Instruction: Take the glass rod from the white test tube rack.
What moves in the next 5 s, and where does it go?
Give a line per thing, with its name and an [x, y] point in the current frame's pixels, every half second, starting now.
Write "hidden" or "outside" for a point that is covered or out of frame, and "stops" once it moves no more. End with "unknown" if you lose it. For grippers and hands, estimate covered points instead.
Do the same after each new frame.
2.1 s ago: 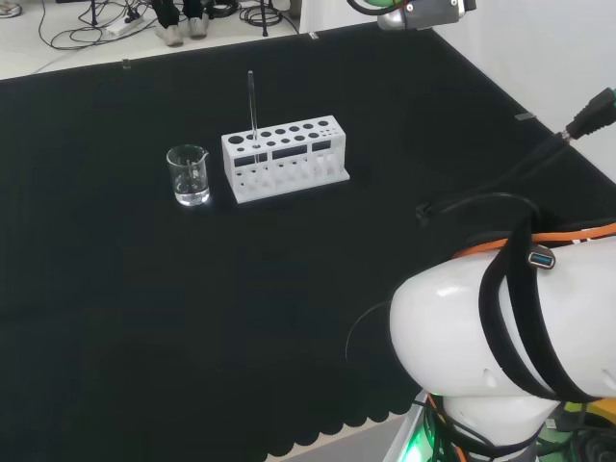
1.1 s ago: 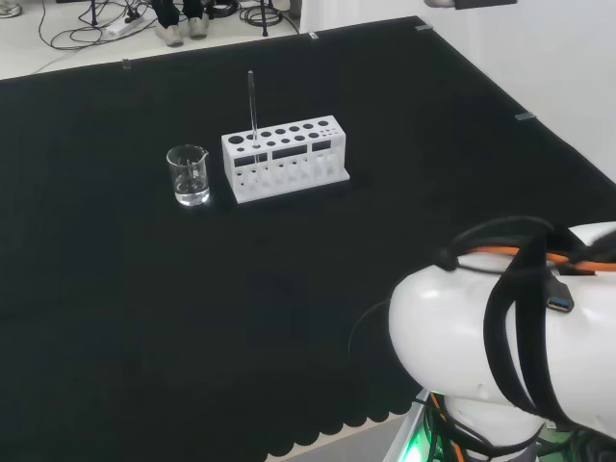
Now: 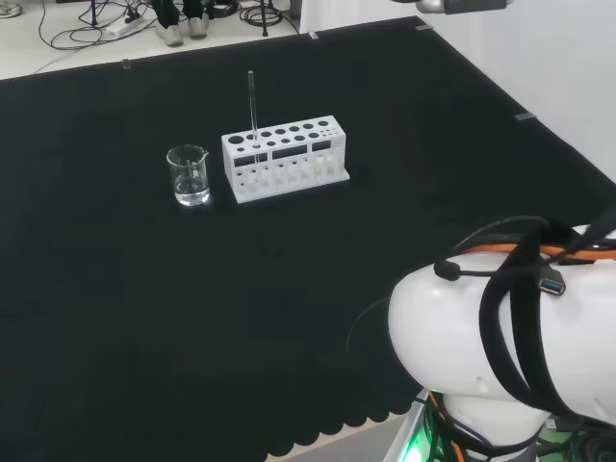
robot's hand: outside outside outside outside outside [269, 9] [261, 23] [239, 39] [245, 42] [244, 51] [251, 65]

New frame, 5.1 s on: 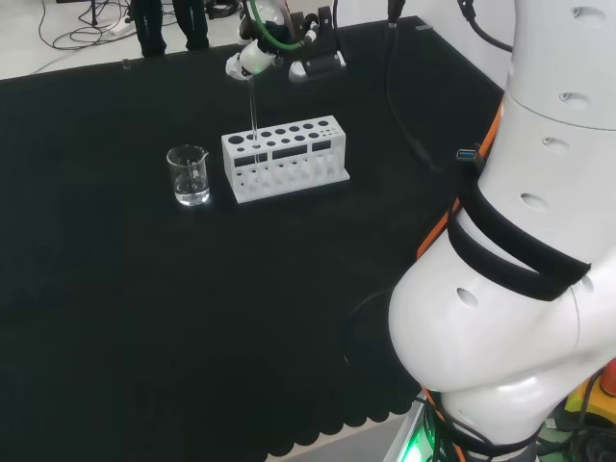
clear glass rod: [255, 128] [255, 128] [255, 128] [255, 128] [255, 128] [255, 128] [255, 128] [254, 115] [254, 97] [253, 79] [253, 61]
robot's hand: [252, 68] [247, 77] [234, 80] [241, 81] [248, 84] [248, 93] [248, 96] [257, 83] [251, 66] [251, 44] [252, 24]

